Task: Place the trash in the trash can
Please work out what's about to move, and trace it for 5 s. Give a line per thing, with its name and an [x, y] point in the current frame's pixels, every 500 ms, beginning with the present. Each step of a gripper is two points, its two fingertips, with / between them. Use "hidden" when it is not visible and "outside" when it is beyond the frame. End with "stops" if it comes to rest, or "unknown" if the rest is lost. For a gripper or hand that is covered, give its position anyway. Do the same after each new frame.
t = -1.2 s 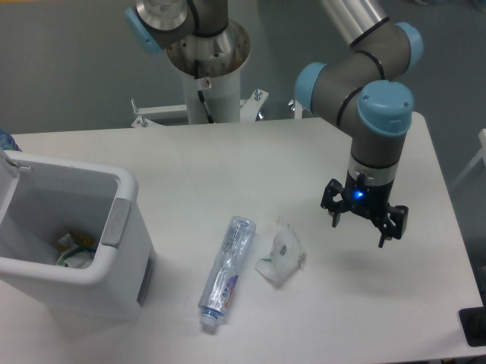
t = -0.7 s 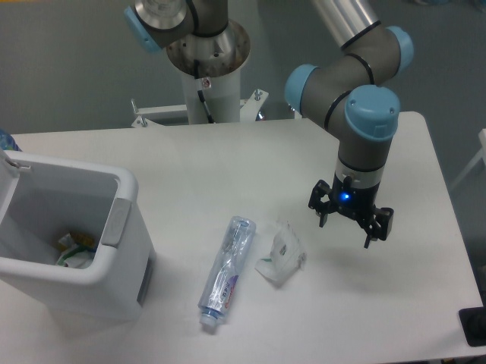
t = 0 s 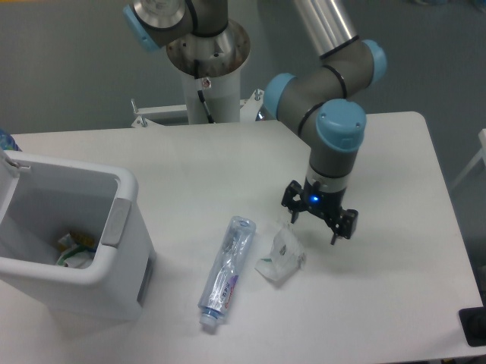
crumpled white plastic wrapper: [282, 256] [282, 256] [281, 259] [276, 270] [262, 275] [222, 260] [143, 231] [83, 232] [77, 257] stops
gripper: [335, 244]/[297, 224] [306, 240]/[272, 219] [292, 241]/[292, 241] [294, 246]/[294, 246] [288, 262]/[288, 262] [249, 241]/[249, 241] [173, 201]/[173, 201] [89, 182]/[89, 182] [101, 196]/[51, 161] [209, 264]/[152, 240] [251, 303]/[201, 289]

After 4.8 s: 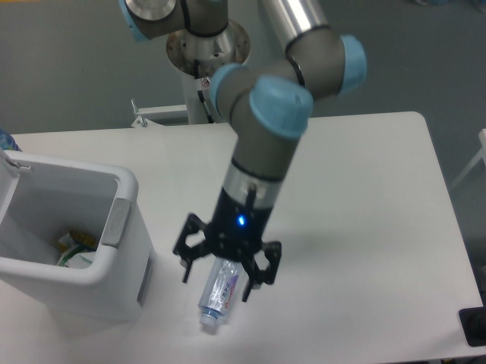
clear plastic bottle: [227, 270] [227, 270] [227, 270] [227, 271] [227, 273] [233, 273] [220, 263] [142, 218] [62, 205] [35, 220] [77, 234]
gripper: [247, 298]/[193, 282] [248, 305]/[202, 293] [237, 304]/[194, 293] [238, 304]/[197, 293] [224, 304]/[212, 301] [242, 313]/[232, 311] [223, 290]/[210, 285] [140, 230]/[125, 221] [35, 225]/[19, 214] [17, 242]/outside [44, 252]/outside

